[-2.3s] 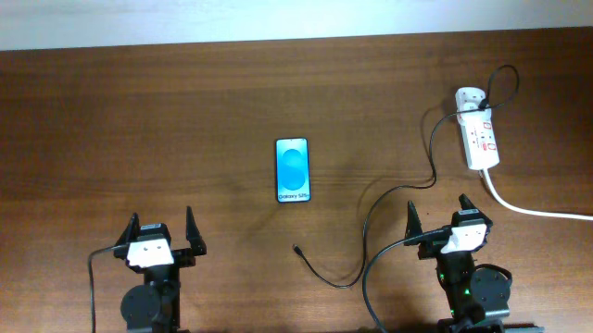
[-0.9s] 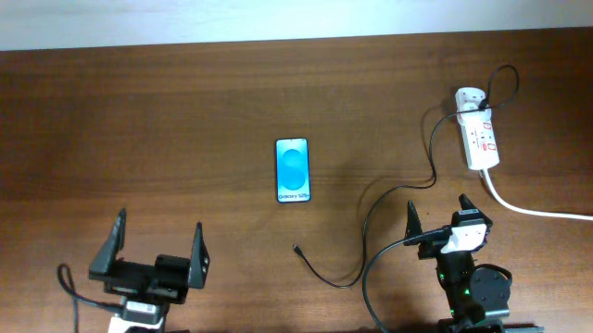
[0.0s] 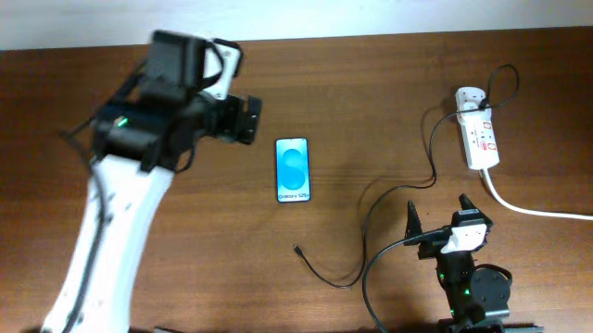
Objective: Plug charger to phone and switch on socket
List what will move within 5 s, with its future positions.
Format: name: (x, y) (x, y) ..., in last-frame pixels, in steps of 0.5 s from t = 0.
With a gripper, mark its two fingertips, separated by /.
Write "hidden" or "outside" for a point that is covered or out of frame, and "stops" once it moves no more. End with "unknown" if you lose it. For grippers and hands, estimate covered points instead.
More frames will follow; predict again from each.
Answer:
robot's left gripper: (200, 99)/(253, 112) (214, 110)/(266, 115) (217, 101)/(265, 102) (268, 135)/(313, 131) (264, 149)/(307, 146) (270, 159)/(311, 157) (274, 162)/(313, 157) (273, 171)/(312, 167) (274, 173)/(312, 170) (277, 173)/(310, 170) (278, 171)/(308, 168)

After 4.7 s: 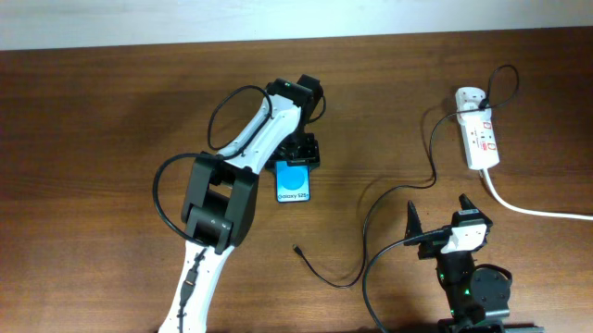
blue-screen smartphone: (293, 170) (286, 162) (299, 144) (292, 108) stops
robot's left gripper: (279, 172)/(309, 170) (273, 165)/(303, 162) (297, 152)/(315, 130) (289, 119)/(290, 85) stops
robot's right gripper: (411, 202)/(460, 196) (411, 202)/(460, 196) (411, 202)/(460, 196) (411, 202)/(460, 196) (411, 202)/(460, 196) (411, 202)/(460, 196) (411, 202)/(460, 196) (411, 202)/(460, 196) (400, 206)/(445, 195) (413, 193)/(465, 181) (395, 193)/(441, 180)

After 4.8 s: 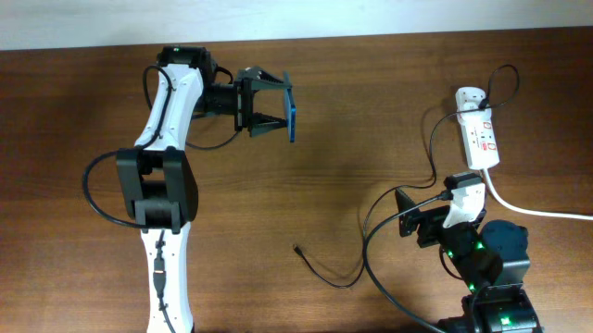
blue-screen smartphone: (290, 107) hidden hidden hidden hidden hidden (298, 104) (299, 105) (300, 107) (269, 87) (218, 86)
robot's left gripper: (289, 119)/(290, 84) (289, 119)/(290, 85) (289, 118)/(290, 84) (289, 119)/(290, 83) (289, 119)/(290, 83) (289, 119)/(290, 83) (289, 122)/(289, 75) (289, 109)/(289, 87) (289, 99)/(289, 98) (287, 89)/(287, 88) (207, 87)/(207, 87)
robot's right gripper: (399, 190)/(446, 179) (380, 206)/(419, 189) (379, 173)/(424, 171) (270, 119)/(305, 113) (279, 116)/(299, 114) (284, 111)/(293, 110) (296, 105)/(296, 106) (296, 104)/(296, 104) (291, 96)/(291, 113) (328, 114)/(380, 121) (289, 276)/(322, 251)

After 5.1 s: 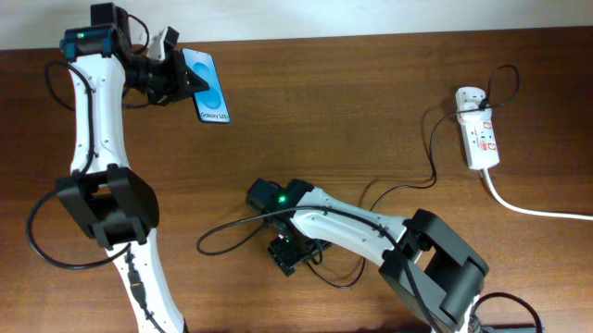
blue-screen smartphone: (206, 86) (206, 86) (206, 86) (206, 86) (206, 86) (214, 67) (221, 38) (228, 39) (235, 41) (240, 41) (242, 41)
black charger cable: (408, 186) (408, 186) (408, 186) (408, 186) (408, 186) (408, 184) (382, 148) (380, 146) stops
robot's left gripper: (207, 87)/(207, 87) (207, 88)/(207, 87) (207, 88)/(207, 88) (207, 88)/(207, 88) (207, 88)/(207, 88) (214, 70)/(214, 70) (221, 38)/(221, 38) (236, 40)/(236, 40) stops
robot's right gripper: (289, 271)/(313, 253) (295, 264)/(306, 256) (298, 260)/(307, 254) (299, 261)/(306, 256) (301, 260)/(305, 257) (299, 244)/(300, 243) (263, 126)/(263, 126) (244, 116)/(245, 116) (253, 106)/(253, 106) stops

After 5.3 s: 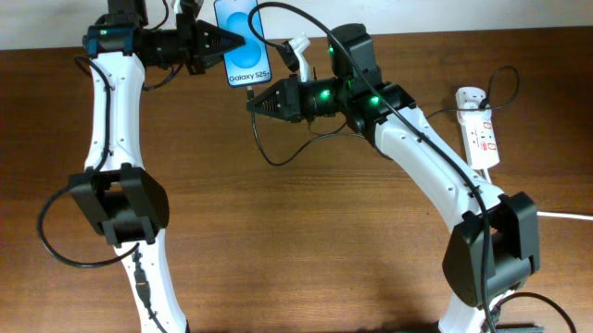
robot's right gripper: (249, 107)/(249, 107) (254, 104)/(254, 104) (252, 104)/(252, 104) (252, 105)/(253, 105) (250, 108)/(250, 108) (252, 106)/(252, 106) (251, 105)/(252, 105) (252, 103)/(252, 104) (251, 101)/(251, 102) (255, 99)/(256, 99) (256, 88)/(267, 94)

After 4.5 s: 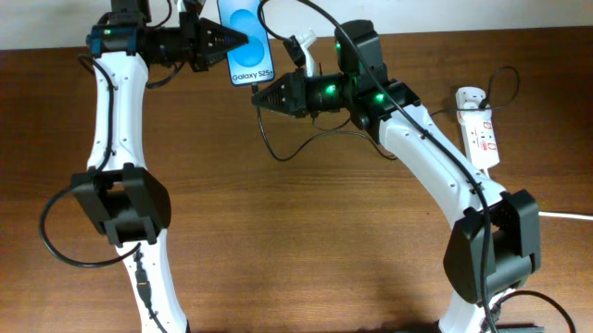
blue-screen smartphone: (246, 39) (248, 49) (269, 85) (287, 136) (279, 148) (283, 153) stops
black charger cable: (378, 143) (379, 147) (379, 155) (380, 164) (383, 168) (388, 171) stops
robot's left gripper: (246, 39)/(246, 39) (251, 41)/(251, 41) (257, 96)/(257, 95) (264, 115)/(264, 115) (286, 149)/(286, 149) (259, 148)/(291, 140) (169, 100)/(212, 93) stops
robot's right gripper: (255, 99)/(256, 99) (256, 88)/(267, 94) (303, 123)/(335, 135) (350, 143)/(393, 152) (351, 142)/(394, 150) (387, 131)/(432, 145) (503, 117)/(543, 142) (493, 124)/(527, 146) (491, 121)/(525, 144) (488, 123)/(519, 147) (487, 124)/(518, 149)

